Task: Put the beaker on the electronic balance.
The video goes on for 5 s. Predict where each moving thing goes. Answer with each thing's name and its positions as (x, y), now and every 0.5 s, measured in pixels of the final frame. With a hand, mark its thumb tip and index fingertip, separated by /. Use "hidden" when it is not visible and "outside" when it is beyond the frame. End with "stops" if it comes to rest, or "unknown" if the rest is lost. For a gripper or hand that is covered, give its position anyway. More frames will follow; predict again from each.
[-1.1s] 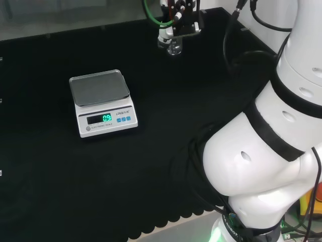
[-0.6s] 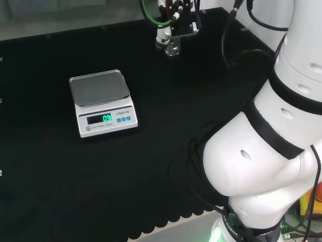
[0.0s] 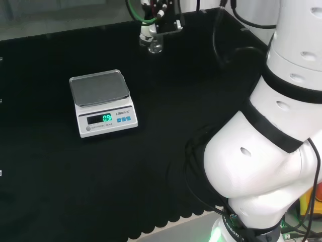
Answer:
clear glass beaker: (154, 41) (131, 44) (115, 53) (105, 63) (98, 73) (97, 77) stops
five-fingered robot hand: (144, 44)/(158, 34) (121, 46)/(134, 37) (106, 55)/(119, 46) (97, 66)/(109, 55) (91, 76)/(102, 64) (89, 80)/(101, 68) (88, 83)/(100, 71) (87, 83)/(101, 70) (79, 76)/(105, 63) (80, 68)/(112, 58) (85, 59)/(120, 51)

